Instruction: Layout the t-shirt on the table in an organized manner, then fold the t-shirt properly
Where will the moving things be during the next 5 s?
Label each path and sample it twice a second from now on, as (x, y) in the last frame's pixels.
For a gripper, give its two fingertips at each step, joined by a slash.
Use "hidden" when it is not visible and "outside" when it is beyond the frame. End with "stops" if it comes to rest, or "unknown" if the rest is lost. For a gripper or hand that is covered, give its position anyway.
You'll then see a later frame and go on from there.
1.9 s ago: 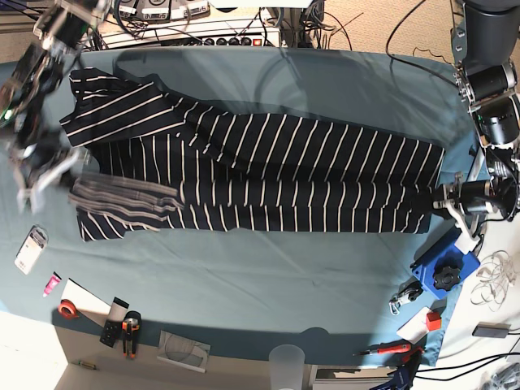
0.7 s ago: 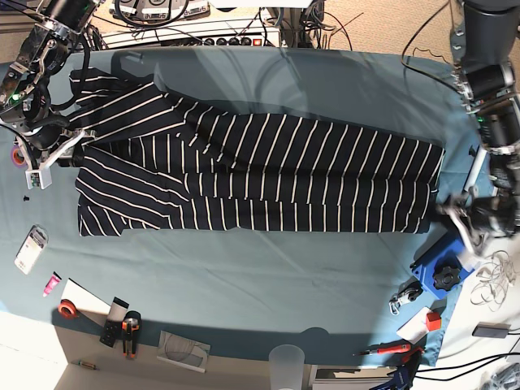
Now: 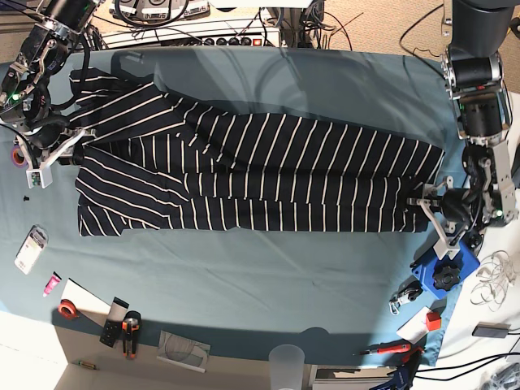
dark striped t-shirt: (236, 168) (234, 168) (236, 167) (238, 166) (240, 165) (239, 165) (237, 164) (233, 164) (238, 168) (228, 168) (209, 164)
robot's left gripper: (421, 202)/(406, 201) (404, 193)/(394, 192) (411, 191)/(409, 191) (413, 218)/(411, 218) (419, 203)/(417, 203) (439, 186)/(423, 184) (415, 176)/(401, 175) (390, 172)/(387, 172) (424, 199)/(421, 199) (393, 201)/(390, 199) (318, 197)/(315, 195)

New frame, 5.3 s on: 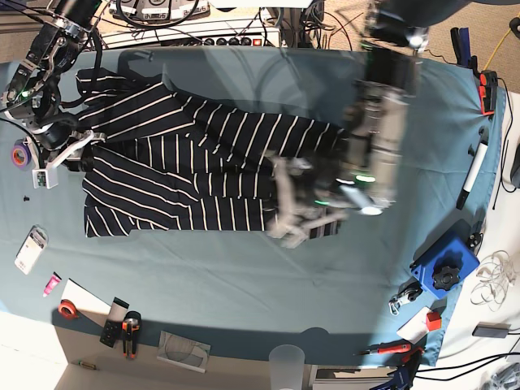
dark striped t-shirt: (200, 163) (192, 163) (192, 163) (193, 163) (193, 163) (193, 163) (193, 163) (195, 163) (178, 166) (157, 174) (179, 187)
robot's left gripper: (274, 198)/(270, 194) (223, 188)/(219, 185) (204, 209)/(187, 190) (260, 225)/(240, 213) (258, 214)/(238, 202) (258, 213)/(238, 200) (258, 213)/(238, 200) (258, 213)/(238, 200) (268, 192)/(267, 192) (308, 182)/(307, 182) (372, 187)/(371, 187)
robot's right gripper: (95, 161)/(85, 161) (96, 161)/(86, 161) (94, 164)/(84, 164) (93, 163)/(83, 163) (100, 153)/(80, 151) (102, 136)/(89, 130) (110, 159)/(99, 153) (156, 173)/(142, 168) (122, 170)/(118, 170) (95, 183)/(91, 184) (178, 204)/(175, 207)

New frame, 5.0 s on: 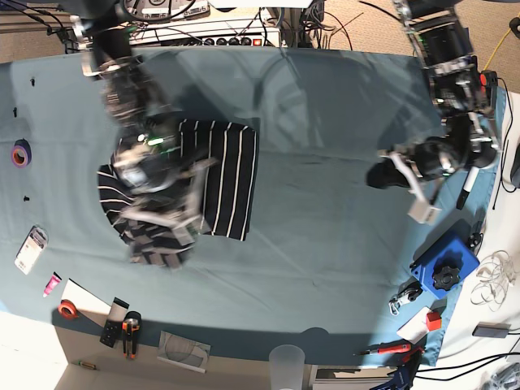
dark striped t-shirt: (179, 187) (186, 186) (185, 186) (185, 184) (186, 182) (186, 183) (195, 180) (228, 167) (226, 165) (234, 163) (258, 158)
robot's right gripper: (178, 204)/(175, 207) (225, 174)/(212, 183) (217, 177)/(203, 187) (198, 187)/(183, 197) (78, 232)/(77, 232) (35, 221)/(34, 221) (140, 193)/(140, 193) (199, 160)/(198, 160) (215, 147)/(215, 147) (167, 197)/(167, 197) (226, 165)/(226, 165)

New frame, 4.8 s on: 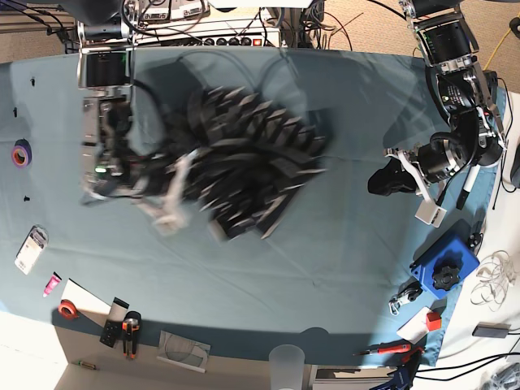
dark striped t-shirt: (248, 161) (272, 153) (279, 149) (271, 150) (268, 149) (270, 150) (276, 152) (286, 155) (297, 154) (287, 153) (277, 152)
robot's left gripper: (374, 194)/(373, 194) (374, 194)/(373, 194) (361, 190)/(360, 189) (288, 187)/(274, 170) (284, 180)/(273, 169) (277, 182)/(275, 180) (320, 192)/(319, 190) (361, 185)/(359, 183) (369, 150)/(368, 148) (381, 171)/(362, 161) (340, 218)/(322, 200)
robot's right gripper: (203, 176)/(203, 177) (259, 162)/(259, 162) (245, 177)/(244, 178) (223, 188)/(223, 188) (188, 204)/(187, 204) (171, 206)/(171, 206) (160, 206)/(159, 206) (160, 207)/(160, 208) (160, 208)/(160, 208) (163, 211)/(163, 211) (171, 211)/(170, 211)

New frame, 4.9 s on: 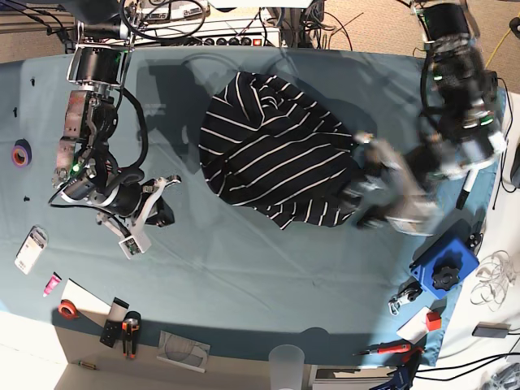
dark striped t-shirt: (277, 152) (277, 152) (277, 152) (276, 152) (291, 164) (301, 160) (299, 154) (306, 145) (305, 140) stops
robot's left gripper: (362, 226)/(344, 210) (248, 202)/(240, 176) (256, 221)/(250, 197) (260, 192)/(259, 190) (298, 232)/(297, 231) (356, 164)/(355, 162) (400, 143)/(394, 136) (447, 187)/(433, 174) (345, 163)/(333, 148) (341, 129)/(328, 116) (322, 75)/(313, 61)
robot's right gripper: (173, 212)/(172, 212) (125, 202)/(124, 202) (112, 173)/(112, 173) (113, 174)/(113, 174) (114, 178)/(114, 178) (115, 182)/(114, 183) (178, 199)/(178, 199) (271, 199)/(271, 199) (287, 177)/(287, 177) (281, 178)/(281, 178) (277, 183)/(276, 183)

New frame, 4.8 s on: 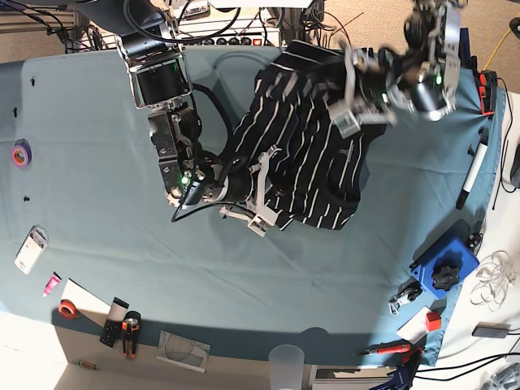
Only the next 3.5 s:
robot's left gripper: (331, 95)/(320, 80) (325, 97)/(314, 82) (417, 180)/(417, 180) (432, 123)/(432, 123) (425, 29)/(425, 28) outside outside outside
robot's right gripper: (280, 179)/(280, 179) (242, 199)/(242, 199) (239, 221)/(238, 222) (236, 144)/(235, 145) (222, 36)/(221, 36) outside outside outside

